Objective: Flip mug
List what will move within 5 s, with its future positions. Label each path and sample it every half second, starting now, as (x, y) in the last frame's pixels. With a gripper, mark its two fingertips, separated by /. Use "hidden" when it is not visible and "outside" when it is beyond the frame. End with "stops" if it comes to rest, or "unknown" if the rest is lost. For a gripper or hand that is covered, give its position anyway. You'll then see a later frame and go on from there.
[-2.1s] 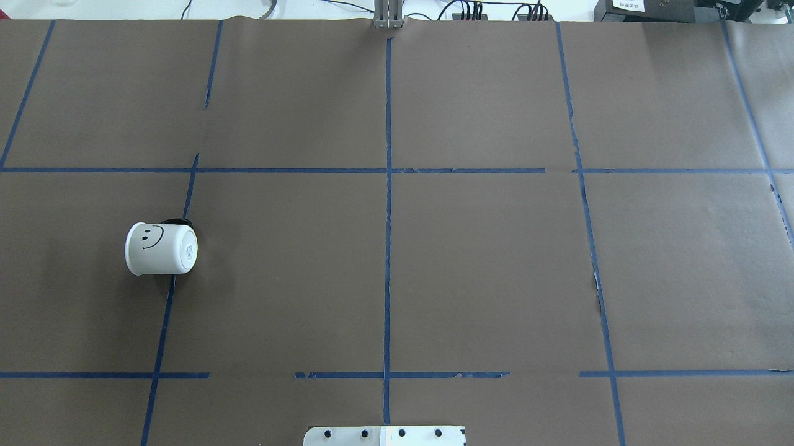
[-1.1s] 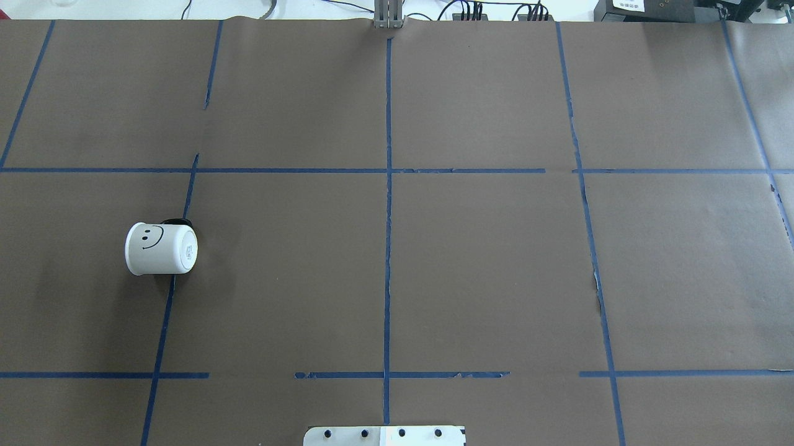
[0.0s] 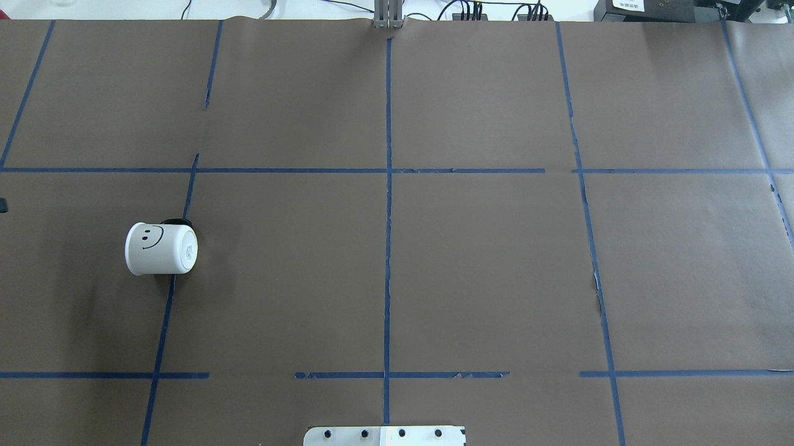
white smiley mug: (161, 248) (161, 248) (161, 248) (161, 248) (161, 248) (159, 248) (163, 245) (200, 229) (267, 211) (350, 203) (379, 223)
robot's left gripper: outside (60, 228)/(74, 210) (99, 238)/(108, 223) (135, 245)/(143, 230) (152, 246)/(159, 233) (156, 243)/(160, 235) (161, 234)/(162, 232) (197, 217)/(198, 215) (286, 181)/(288, 179) (371, 178)/(373, 176) (396, 215)/(399, 213)

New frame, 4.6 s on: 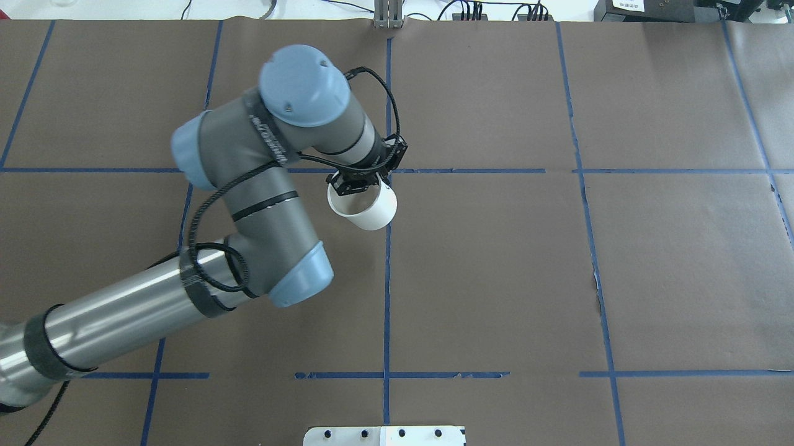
white smiley mug: (362, 202) (382, 227) stops
robot's left gripper: (378, 183)/(380, 181) (398, 217)/(400, 215) (402, 218)/(404, 216) (403, 213)/(405, 212) (400, 216)/(403, 214) (390, 221)/(409, 208) (380, 204)/(419, 179) (302, 155)/(352, 135) (177, 107)/(233, 97) (12, 90)/(70, 93) outside

